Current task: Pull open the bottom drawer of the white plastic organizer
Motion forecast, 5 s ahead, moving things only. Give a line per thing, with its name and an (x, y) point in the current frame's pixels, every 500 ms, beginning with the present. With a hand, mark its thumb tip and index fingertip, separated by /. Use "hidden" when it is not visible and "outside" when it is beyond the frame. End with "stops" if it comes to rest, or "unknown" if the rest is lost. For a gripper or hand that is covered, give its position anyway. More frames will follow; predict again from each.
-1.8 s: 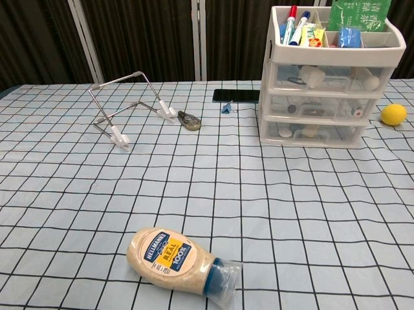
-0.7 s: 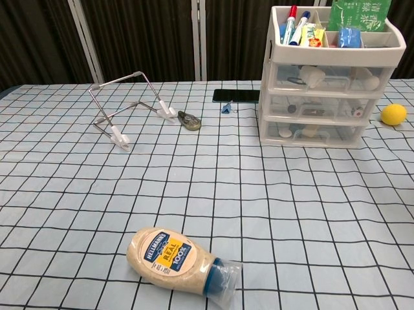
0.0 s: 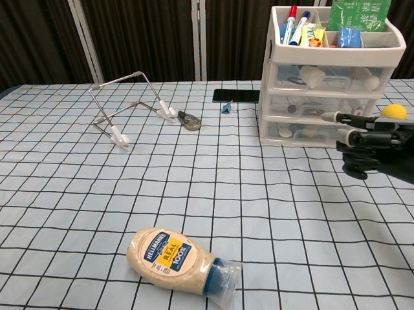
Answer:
white plastic organizer: (327, 77) (327, 77) (327, 77) (325, 76) (323, 76) (320, 76) (315, 77) stops
clear plastic drawer: (317, 105) (317, 105) (317, 105) (316, 105) (314, 104) (311, 103) (306, 106) stops
small metal nail clipper: (313, 112) (313, 112) (313, 112) (312, 111) (310, 110) (306, 110) (300, 113) (297, 116) hidden (297, 116) (297, 116)
five-fingered robot hand: (338, 132)/(322, 116) (320, 133)/(314, 118) (314, 132)/(312, 116) (309, 130)/(308, 116) (303, 127)/(301, 113) (297, 125)/(293, 112) (291, 130)/(285, 117) (288, 137)/(279, 124) (289, 136)/(275, 116) (291, 141)/(282, 121) (296, 139)/(292, 120)

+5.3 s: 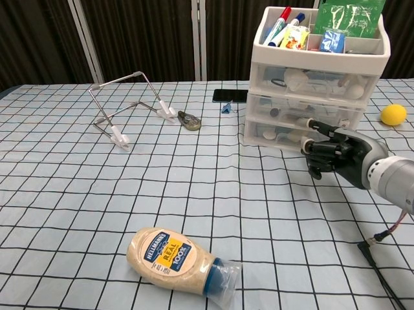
white plastic organizer: (312, 79) (312, 79) (308, 79) (304, 81) stops
clear plastic drawer: (304, 108) (304, 108) (300, 108) (295, 111) (291, 117) (290, 121) (290, 121) (290, 121) (290, 121) (289, 122) (283, 128)
small metal nail clipper: (297, 116) (297, 116) (293, 115) (286, 119) (281, 126) (279, 130) (279, 130) (279, 130) (279, 130) (278, 132) (272, 139)
five-fingered robot hand: (301, 139)/(296, 121) (290, 137)/(288, 119) (280, 133)/(278, 117) (274, 135)/(271, 120) (272, 146)/(265, 128) (273, 156)/(262, 137) (286, 157)/(269, 128) (317, 149)/(297, 113) (335, 147)/(315, 119) (338, 149)/(318, 135) (332, 152)/(312, 140)

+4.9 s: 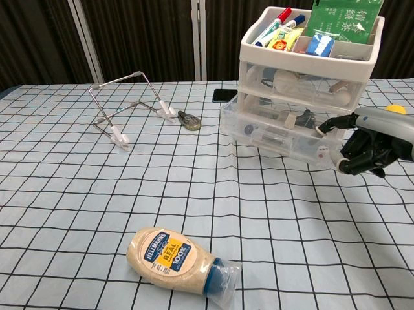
clear plastic drawer: (283, 127) (283, 132) (281, 140) (278, 138) (275, 140) stops
small metal nail clipper: (272, 138) (272, 144) (269, 152) (267, 148) (263, 147) stops
five-fingered robot hand: (331, 151)/(311, 139) (336, 155)/(316, 147) (337, 168)/(312, 160) (331, 164)/(306, 147) (327, 162)/(303, 134) (323, 155)/(299, 121) (323, 164)/(298, 123) (318, 161)/(284, 101) (312, 140)/(268, 73) (305, 131)/(267, 97) (299, 125)/(261, 104)

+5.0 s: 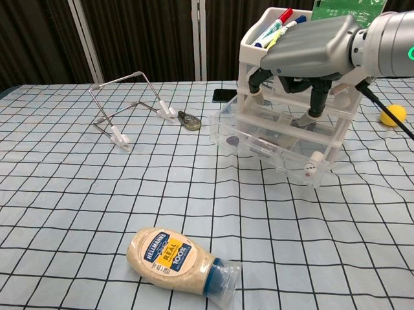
small metal nail clipper: (263, 147) (263, 147) (263, 147) (263, 147) (263, 147) (266, 148) (273, 149) (277, 150) (276, 145) (276, 137) (280, 121)
five-fingered robot hand: (299, 125)/(261, 104) (301, 125)/(246, 110) (296, 135)/(250, 121) (289, 142)/(249, 126) (288, 147)/(247, 130) (289, 153)/(252, 137) (290, 156)/(262, 142) (291, 156)/(269, 144) (286, 150)/(270, 142) (284, 141)/(273, 135) (289, 124)/(278, 120)

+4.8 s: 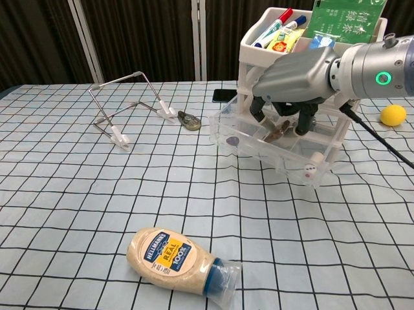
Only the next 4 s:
small metal nail clipper: (277, 132) (286, 106) hidden hidden hidden hidden hidden hidden hidden
five-fingered robot hand: (285, 134)/(274, 130) (295, 108)/(285, 105) outside outside outside outside outside outside outside

